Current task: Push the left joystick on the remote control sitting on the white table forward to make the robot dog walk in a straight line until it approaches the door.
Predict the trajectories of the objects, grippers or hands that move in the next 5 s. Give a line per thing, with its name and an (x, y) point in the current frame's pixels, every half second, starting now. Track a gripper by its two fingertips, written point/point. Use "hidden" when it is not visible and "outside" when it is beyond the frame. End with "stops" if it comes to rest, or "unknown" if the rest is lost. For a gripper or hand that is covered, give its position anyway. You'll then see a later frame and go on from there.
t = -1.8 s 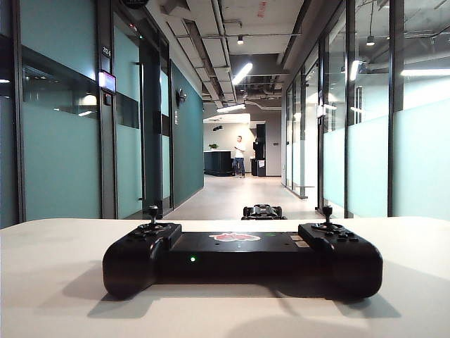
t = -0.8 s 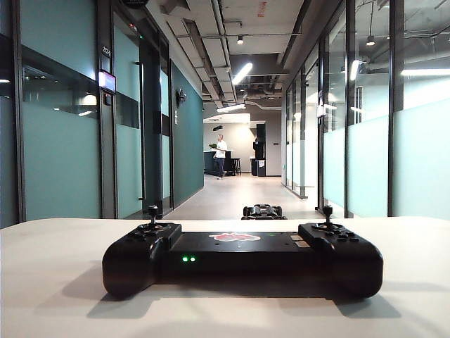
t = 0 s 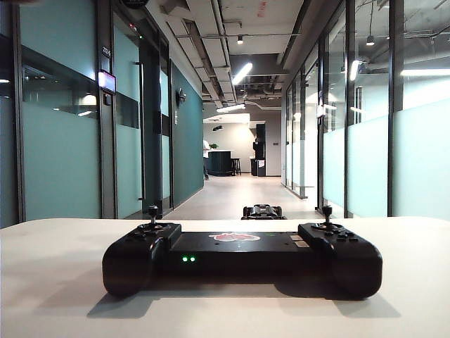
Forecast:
black remote control: (243, 258) (243, 258) (243, 258) (243, 258) (243, 258) (243, 257) (242, 256) (242, 254) (246, 253) (250, 254) (251, 254)
robot's left gripper: (43, 0)/(43, 0) (116, 69)/(116, 69) (147, 77)/(147, 77) (156, 73)/(156, 73) (159, 70)/(159, 70) (160, 68)/(160, 68) (160, 68)/(160, 68) (160, 68)/(160, 68) (165, 105)/(165, 105) (160, 180)/(160, 180) (174, 217)/(174, 217)
robot's right gripper: outside (374, 38)/(376, 39) (343, 123)/(344, 124) (312, 152)/(377, 170) (322, 233)/(396, 238) (302, 269)/(373, 271) (305, 274)/(372, 274) (317, 274)/(365, 274) (320, 272)/(370, 274) (324, 272)/(373, 272) (325, 273)/(374, 272)

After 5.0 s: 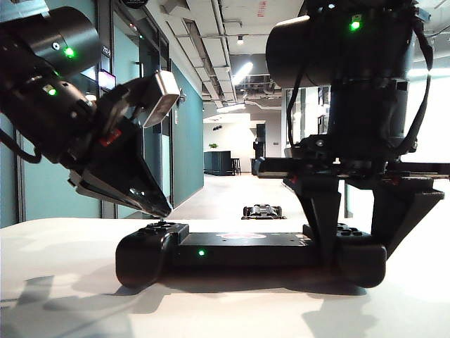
black remote control: (251, 254) (254, 256) (254, 256) (254, 256) (254, 256) (254, 256) (259, 256) (261, 256) (256, 256) stops
robot's left gripper: (175, 218)/(175, 218) (178, 222)/(178, 222) (179, 221)/(179, 221) (181, 227)/(181, 227) (173, 224)/(173, 224) (174, 230)/(174, 230) (181, 232)/(181, 232) (185, 230)/(185, 230) (178, 225)/(178, 225) (175, 229)/(175, 229) (178, 225)/(178, 225)
robot's right gripper: (325, 273)/(374, 273) (329, 275)/(378, 274) (329, 275)/(379, 274) (329, 275)/(379, 274) (329, 275)/(379, 274) (329, 275)/(379, 274) (333, 276)/(382, 275) (334, 277)/(384, 276) (331, 275)/(380, 274) stops

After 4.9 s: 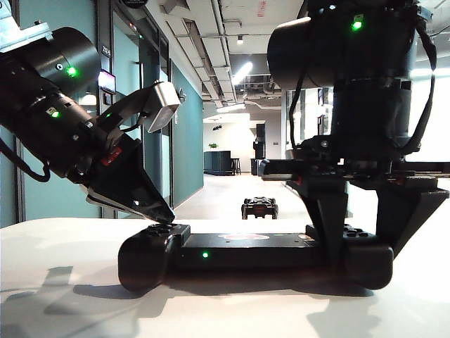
black robot dog: (260, 207) (261, 203) (263, 197) (265, 192) (266, 187) stops
robot's left gripper: (178, 225)/(178, 225) (180, 224)/(180, 224) (180, 224)/(180, 224) (180, 224)/(180, 224) (176, 112)/(176, 112) outside outside outside (115, 16)/(115, 16) (78, 15)/(78, 15) (40, 16)/(40, 16)
robot's right gripper: (331, 276)/(380, 274) (330, 276)/(379, 274) (331, 276)/(379, 274) (330, 276)/(379, 274) (330, 276)/(379, 274) (315, 277)/(399, 272) (327, 196)/(392, 195) (381, 52)/(383, 52) (385, 27)/(387, 27) stops

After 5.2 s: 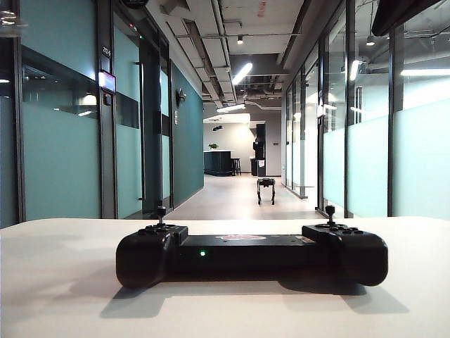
robot's left gripper: (12, 28)/(12, 28) outside outside outside outside outside outside stops
robot's right gripper: (385, 27)/(386, 27) (385, 26)/(386, 27) (384, 27)/(386, 27) (384, 27)/(386, 27) (384, 27)/(386, 27) (384, 27)/(386, 27) (384, 27)/(386, 27) (384, 27)/(386, 27) (400, 29)/(402, 29) (449, 38)/outside outside

